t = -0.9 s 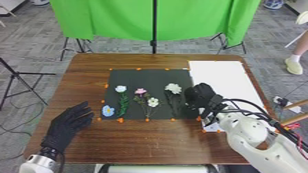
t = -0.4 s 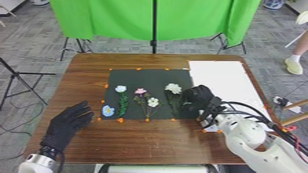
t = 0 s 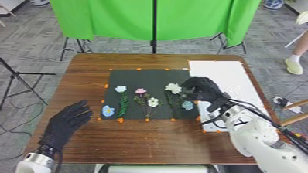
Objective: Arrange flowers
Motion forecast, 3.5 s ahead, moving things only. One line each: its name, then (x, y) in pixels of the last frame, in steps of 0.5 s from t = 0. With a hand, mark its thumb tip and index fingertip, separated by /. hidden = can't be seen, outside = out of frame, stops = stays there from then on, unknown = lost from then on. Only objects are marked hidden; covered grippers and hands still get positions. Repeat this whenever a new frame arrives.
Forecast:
left robot hand: (86, 101)/(89, 107) (88, 97)/(90, 102) (100, 97)/(101, 100) (102, 95)/(104, 98) (91, 92)/(94, 97) (84, 85)/(87, 92) (80, 75)/(84, 82) (82, 77)/(85, 84)
right robot hand: (182, 95)/(181, 86) (208, 70)/(208, 74) (216, 70)/(214, 78) (217, 74)/(214, 82) (217, 71)/(215, 80) (220, 70)/(217, 79) (220, 71)/(217, 80) (222, 72)/(219, 81)

